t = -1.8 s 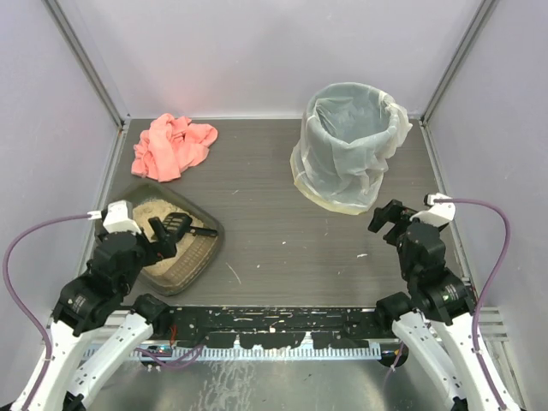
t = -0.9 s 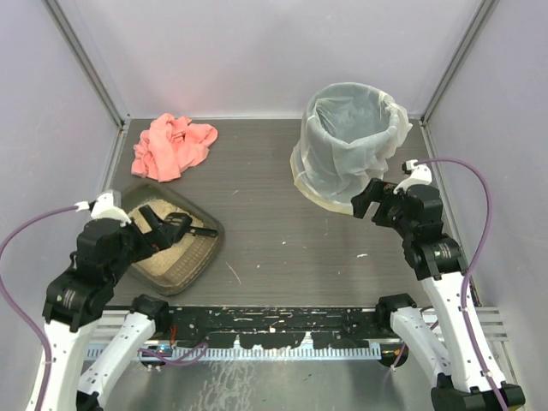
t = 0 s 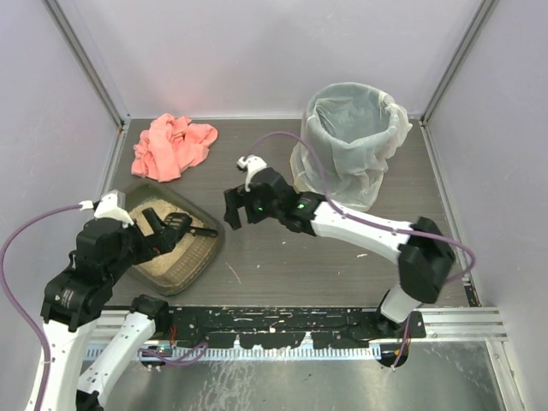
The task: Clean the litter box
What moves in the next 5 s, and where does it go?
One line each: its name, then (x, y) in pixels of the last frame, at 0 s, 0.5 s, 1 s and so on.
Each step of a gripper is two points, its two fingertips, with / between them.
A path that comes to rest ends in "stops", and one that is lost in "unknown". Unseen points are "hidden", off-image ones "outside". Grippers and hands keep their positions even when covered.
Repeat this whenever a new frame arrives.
dark litter box with litter: (164, 237) (164, 237) (164, 237) (176, 230) (220, 219) (253, 225) (258, 227) stops
black slotted scoop: (181, 228) (181, 228) (181, 228) (194, 224) (236, 218) (270, 226) (274, 229) stops
robot's left gripper: (145, 241)/(176, 230) (132, 246)/(164, 233) (127, 251)/(158, 237) (127, 250)/(158, 235) (131, 247)/(163, 233) (141, 238)/(173, 225) (151, 236)/(182, 222) (161, 231)/(191, 219) (149, 227)/(182, 218) stops
robot's right gripper: (227, 217)/(253, 205) (194, 214)/(210, 203) (195, 217)/(205, 210) (209, 215)/(220, 209) (258, 212)/(269, 209) (295, 223)/(305, 219) (299, 220)/(319, 213) (309, 184)/(334, 178) (301, 125)/(325, 121) (303, 127)/(318, 123) (299, 126)/(303, 124)

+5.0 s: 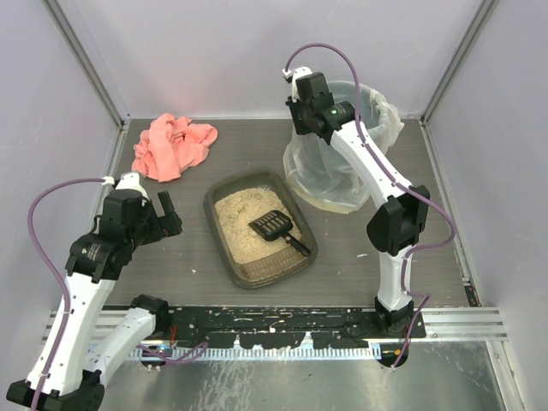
dark litter box with litter: (260, 228) (260, 228) (260, 228) (260, 228) (260, 228) (260, 228) (260, 228) (271, 226) (288, 225) stops
black slotted scoop: (277, 229) (277, 229) (277, 229) (277, 229) (277, 229) (277, 229) (277, 229) (285, 229) (303, 229) (307, 229) (307, 229)
bin lined with a plastic bag: (341, 145) (302, 130) (251, 129) (223, 132) stops
robot's left gripper: (146, 229)/(179, 220) (146, 230)/(179, 221) (146, 230)/(179, 221) (146, 230)/(179, 221) (146, 230)/(179, 221) (156, 230)/(187, 220) (180, 226)/(208, 217) (216, 228)/(236, 226) (245, 221)/(268, 223) (222, 217)/(253, 218) (209, 227)/(241, 229)
robot's right gripper: (297, 126)/(302, 124) (272, 115)/(275, 113) (220, 140)/(222, 136) (207, 145)/(214, 132) (218, 134)/(235, 114) (287, 179)/(311, 166) (305, 238)/(326, 230) (306, 238)/(327, 230) (317, 236)/(338, 231) (324, 246)/(338, 245) (325, 253)/(344, 255)

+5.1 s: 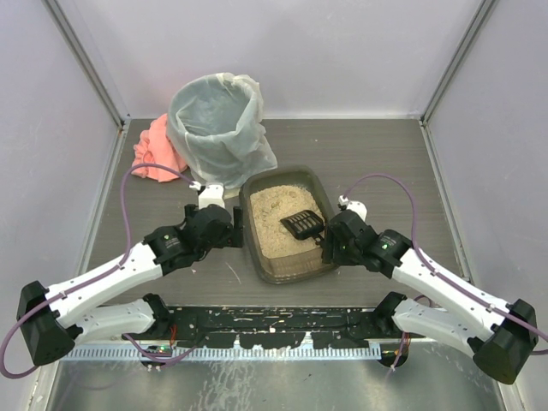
black slotted scoop: (307, 229) (306, 229) (300, 228) (295, 228) (293, 230) stops
robot's left gripper: (209, 228)/(241, 230) (209, 229)/(241, 231) (221, 206)/(250, 218) (276, 217)/(285, 239) (299, 231)/(301, 247) (299, 231)/(300, 240) (300, 230)/(300, 234) (290, 218)/(290, 221) (295, 222)/(295, 226) (295, 231)/(294, 235) (295, 231)/(294, 235)
robot's right gripper: (323, 256)/(342, 257) (328, 261)/(337, 261) (319, 253)/(328, 253) (315, 247)/(324, 247) (314, 248)/(323, 247) (314, 248)/(323, 248) (317, 243)/(330, 242) (331, 217)/(353, 210) (300, 224)/(314, 202) (293, 229)/(299, 213) (293, 227)/(295, 221)

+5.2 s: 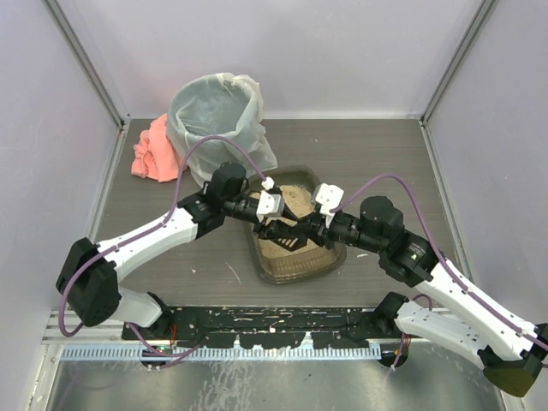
black slotted scoop: (293, 233) (302, 213) (311, 214) (320, 213) (316, 212) (310, 212) (304, 212) (301, 213) (303, 208) stops
beige litter clumps: hidden hidden hidden hidden hidden hidden (284, 222) (281, 219) (287, 213) (290, 209) (286, 211)
robot's left gripper: (296, 220)/(293, 236) (255, 194)/(269, 224) (203, 205)/(232, 212) (187, 219)/(219, 221) (190, 223)/(221, 225) (189, 224)/(220, 229) (190, 227)/(221, 232) (189, 226)/(220, 232) (191, 221)/(223, 228) (195, 213)/(227, 220) (189, 199)/(222, 207)
robot's right gripper: (295, 226)/(297, 220) (310, 203)/(315, 200) (320, 201)/(325, 200) (315, 198)/(321, 196) (310, 197)/(315, 195) (309, 194)/(315, 194) (311, 197)/(316, 199) (315, 201)/(319, 203) (324, 198)/(328, 200) (334, 190)/(337, 192) (335, 195)/(336, 198)

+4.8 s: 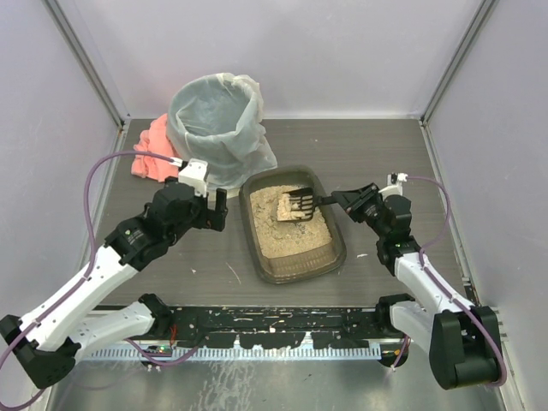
beige litter clumps: (288, 208) (287, 213) (289, 216) (292, 219) (294, 215) (293, 218) (294, 217) (296, 215) (299, 209) (299, 204) (298, 202)
robot's left gripper: (193, 201)/(226, 209) (181, 198)/(215, 205) (178, 194)/(213, 194) (160, 170)/(188, 150) (160, 168)/(186, 146) (168, 163)/(198, 145) (159, 173)/(190, 155) (143, 207)/(180, 202) (146, 224)/(182, 223) (149, 231)/(185, 232) (152, 231)/(187, 233)
robot's right gripper: (333, 193)/(335, 195) (336, 196)/(337, 199) (334, 198)/(336, 201) (340, 204)/(341, 206) (344, 200)/(344, 203) (342, 202)/(343, 205) (344, 201)/(345, 203) (347, 200)/(347, 202) (345, 200)/(345, 203) (341, 197)/(341, 200) (340, 190)/(340, 193)

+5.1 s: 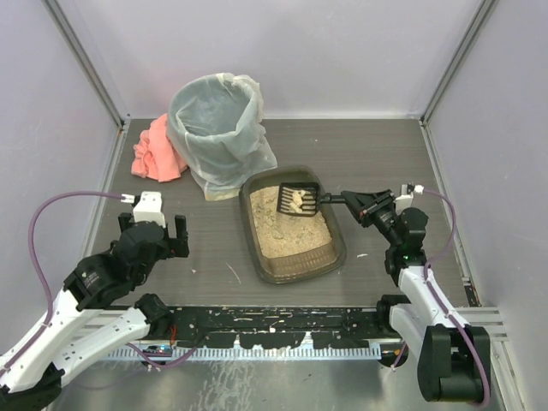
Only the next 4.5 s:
black slotted scoop: (307, 199) (296, 201) (293, 204) (298, 198) (285, 155) (272, 111) (252, 87) (235, 78) (222, 99) (238, 87)
beige litter clumps: (297, 201) (286, 204) (281, 208) (285, 200) (271, 156) (256, 111) (237, 92) (223, 92) hidden hidden
robot's right gripper: (341, 193)/(341, 196) (337, 188)/(337, 191) (332, 190)/(332, 193) (332, 191)/(332, 194) (328, 173)/(328, 176) (319, 116)/(319, 120) (276, 69)/(278, 71) (251, 66)/(255, 64) (218, 89)/(222, 84) (227, 72)/(231, 67)

